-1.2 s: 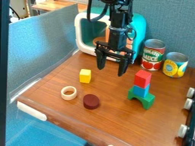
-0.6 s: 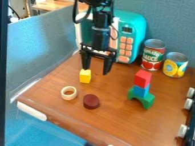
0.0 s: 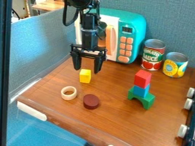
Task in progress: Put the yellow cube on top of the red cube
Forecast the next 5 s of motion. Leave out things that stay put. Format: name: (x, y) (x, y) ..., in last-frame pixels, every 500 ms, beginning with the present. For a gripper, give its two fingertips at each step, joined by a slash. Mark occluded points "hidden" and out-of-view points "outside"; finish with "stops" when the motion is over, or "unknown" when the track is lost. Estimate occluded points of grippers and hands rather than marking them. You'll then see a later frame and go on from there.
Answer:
yellow cube: (85, 76) (85, 76) (85, 76) (85, 76) (83, 76) (91, 67) (112, 52) (132, 47) (144, 47) (148, 59) (144, 65)
black robot gripper: (77, 70)/(96, 73) (73, 70)/(92, 72) (72, 74)/(91, 76) (72, 75)/(91, 76) (74, 78)/(89, 79) (83, 69)/(96, 71) (103, 54)/(117, 57) (122, 48)/(137, 52) (133, 48)/(148, 52) (138, 59)/(152, 65) (134, 65)/(148, 71)

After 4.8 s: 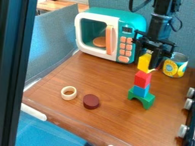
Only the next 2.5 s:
yellow cube: (146, 63) (140, 67) (140, 69) (143, 69) (146, 70) (147, 70)
black robot gripper: (137, 63)/(151, 69) (130, 67)/(144, 73) (130, 68)/(144, 74) (133, 69)/(147, 75) (137, 70)/(151, 76) (133, 68)/(152, 76)

